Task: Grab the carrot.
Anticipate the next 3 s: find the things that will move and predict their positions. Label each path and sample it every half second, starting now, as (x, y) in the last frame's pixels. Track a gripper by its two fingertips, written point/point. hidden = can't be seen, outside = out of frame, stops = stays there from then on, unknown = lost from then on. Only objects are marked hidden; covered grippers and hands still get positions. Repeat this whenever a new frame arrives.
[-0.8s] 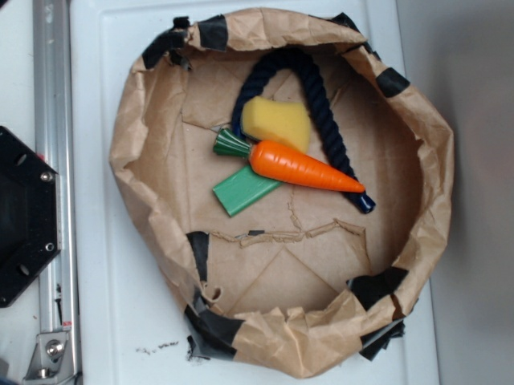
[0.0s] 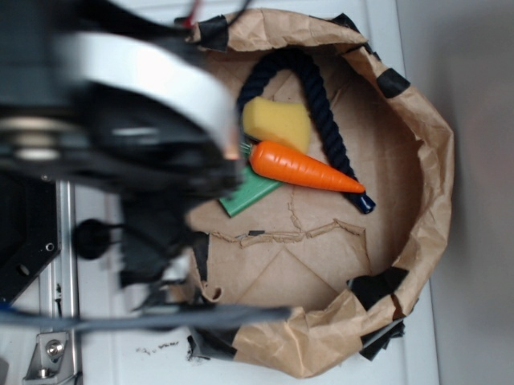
orange toy carrot: (290, 164) (300, 172) (310, 180) (320, 189) (314, 194) (305, 199) (299, 201)
green rectangular block: (250, 187) (248, 189) (246, 190) (244, 192) (239, 194) (233, 197) (230, 198)
black robot gripper: (183, 225)/(189, 128) (223, 219)/(232, 140) (262, 213)/(276, 152) (302, 207)/(319, 164) (302, 210)/(320, 170) (293, 214)/(311, 175) (287, 217)/(305, 178)

